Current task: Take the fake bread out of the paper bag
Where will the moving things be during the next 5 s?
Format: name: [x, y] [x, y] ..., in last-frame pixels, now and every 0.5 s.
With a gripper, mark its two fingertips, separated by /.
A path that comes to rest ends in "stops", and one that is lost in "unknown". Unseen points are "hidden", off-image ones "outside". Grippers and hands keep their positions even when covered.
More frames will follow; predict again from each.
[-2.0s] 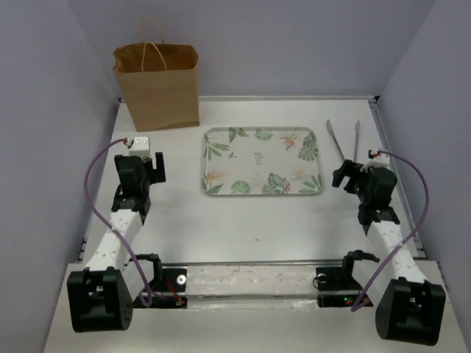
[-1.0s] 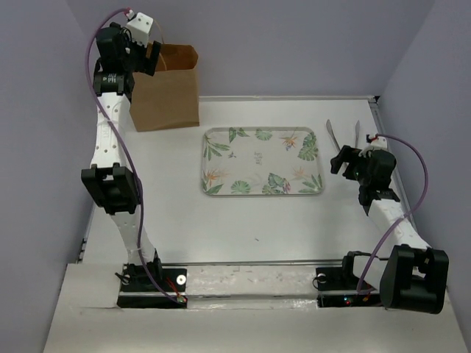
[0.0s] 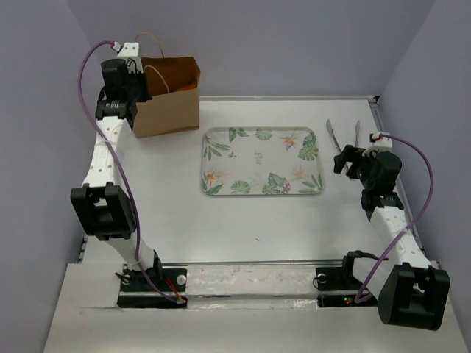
brown paper bag: [162, 96] [159, 118] [160, 124] [158, 128] [154, 131] stops
fake baguette: hidden [163, 115] [168, 120] hidden hidden hidden hidden hidden hidden [158, 128] [158, 129]
robot's left gripper: [147, 87]/[147, 87] [149, 112]/[149, 112] [149, 113]/[149, 113] [148, 114]/[149, 114] [129, 113]/[157, 113] [107, 105]/[141, 109] [74, 78]/[109, 82] [91, 101]/[117, 105] [121, 102]/[125, 103] [125, 108]/[125, 108] [124, 108]/[124, 108]
robot's right gripper: [334, 156]/[357, 158] [339, 155]/[363, 156] [338, 155]/[363, 157] [339, 156]/[364, 157] [339, 160]/[363, 165] [338, 158]/[361, 164] [338, 152]/[361, 158] [337, 153]/[361, 158] [337, 163]/[361, 165] [338, 169]/[360, 171] [339, 155]/[358, 158]

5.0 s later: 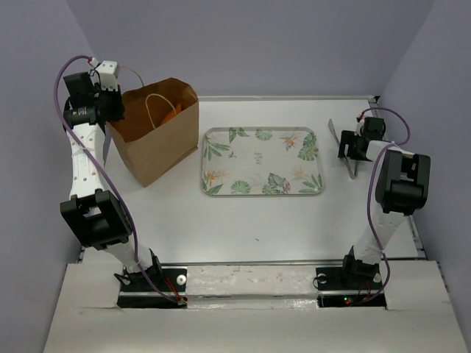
brown paper bag: [155, 130] [157, 130] [165, 141] [187, 151] [188, 157] [189, 160] [189, 162] [190, 160] [189, 158] [183, 150] [176, 145]
metal tongs: [349, 149] [350, 151] [340, 125] [276, 124] [258, 152] [244, 155] [229, 155] [222, 152] [217, 147] [220, 120] [231, 94]
fake baguette: [158, 129] [161, 129] [163, 143] [181, 149] [184, 153] [188, 155] [189, 157] [189, 156] [187, 151] [183, 123] [182, 102]
ridged fake bread: hidden hidden [179, 146] [196, 149] [199, 149] [202, 149] hidden hidden hidden [185, 142] [177, 142]
smooth orange fake bread: hidden hidden [171, 157] [186, 165] [187, 163] [189, 163] [188, 163] [189, 162] [191, 161] [186, 158] [175, 156]
robot's left gripper: [124, 108]/[124, 108] [129, 105]/[129, 105] [136, 115]/[136, 115] [156, 135]/[156, 135] [167, 141]/[167, 141] [172, 142]/[172, 142] [176, 143]/[176, 143] [180, 145]/[180, 145] [178, 144]/[178, 144] [155, 131]/[155, 131] [140, 130]/[140, 130]
robot's right gripper: [339, 155]/[358, 157] [344, 158]/[355, 159] [334, 132]/[344, 132] [277, 136]/[286, 131] [259, 162]/[267, 156] [247, 169]/[257, 163] [231, 160]/[242, 160] [223, 151]/[235, 153] [221, 149]/[225, 150] [224, 131]/[228, 130] [237, 103]/[241, 102]

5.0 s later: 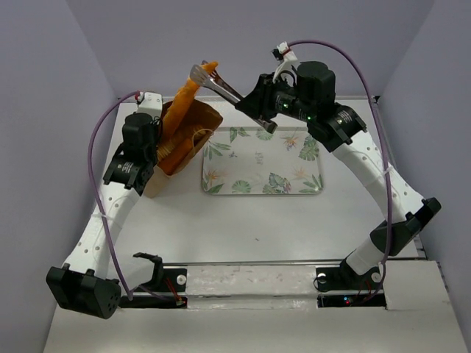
brown paper bag: [176, 145] [172, 142] [166, 145] stops
metal tongs: [231, 95] [268, 67] [284, 81] [281, 98] [278, 116] [283, 136] [297, 162] [302, 175] [307, 181] [312, 179] [316, 175]
fake baguette: [181, 103] [223, 60] [246, 70] [242, 91] [239, 111] [244, 127] [253, 145] [260, 151] [266, 156] [266, 158] [269, 158]
ridged fake bread: [177, 142] [172, 136] [167, 140] [165, 141] [162, 141] [162, 141] [163, 140] [164, 141] stops
smooth orange fake bread: [175, 156] [169, 153] [164, 157] [161, 157] [158, 157] [158, 157] [160, 157] [160, 157] stops
robot's left gripper: [140, 130]/[140, 130] [136, 129]/[136, 129] [121, 131]/[121, 131] [120, 133]/[120, 133] [123, 133]/[123, 133] [124, 132]/[124, 132] stops
robot's right gripper: [237, 103]/[241, 102] [272, 63]/[278, 62] [279, 105]/[285, 104] [270, 134]/[275, 133] [278, 124]/[283, 123] [282, 144]/[286, 144] [298, 166]/[302, 167] [302, 181]/[309, 183] [304, 187]/[314, 191] [311, 181]/[320, 185] [315, 177]/[326, 182]

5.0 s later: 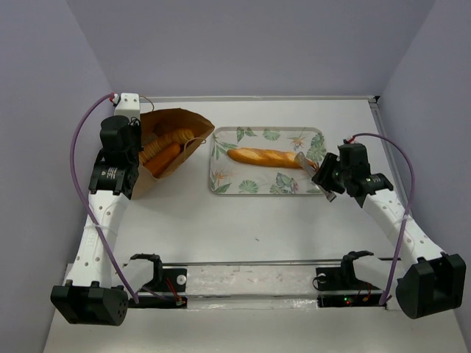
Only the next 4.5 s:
brown paper bag: [166, 148] [166, 148] [171, 150] [173, 160] stops
metal tongs: [316, 176] [319, 169] [288, 137] [230, 145] [224, 160] [219, 151] [215, 154] [211, 154] [211, 162] [210, 164]
ridged fake bread: [166, 143] [166, 143] [171, 143] [177, 147] [176, 147] [175, 146] [173, 149] stops
robot's left gripper: [127, 131]/[127, 131] [127, 131]/[127, 131] [136, 139]/[136, 139] [144, 147]/[144, 147] [143, 147]/[143, 147] [145, 149]/[145, 149] [151, 151]/[151, 151] [152, 152]/[152, 152] [153, 149]/[153, 149] [150, 142]/[150, 142]
robot's right gripper: [314, 178]/[326, 183] [317, 172]/[330, 177] [297, 140]/[307, 142] [234, 152]/[242, 147] [227, 167]/[235, 159] [223, 151]/[234, 145] [219, 156]/[230, 149] [219, 150]/[231, 144] [216, 161]/[228, 155] [249, 129]/[273, 127]

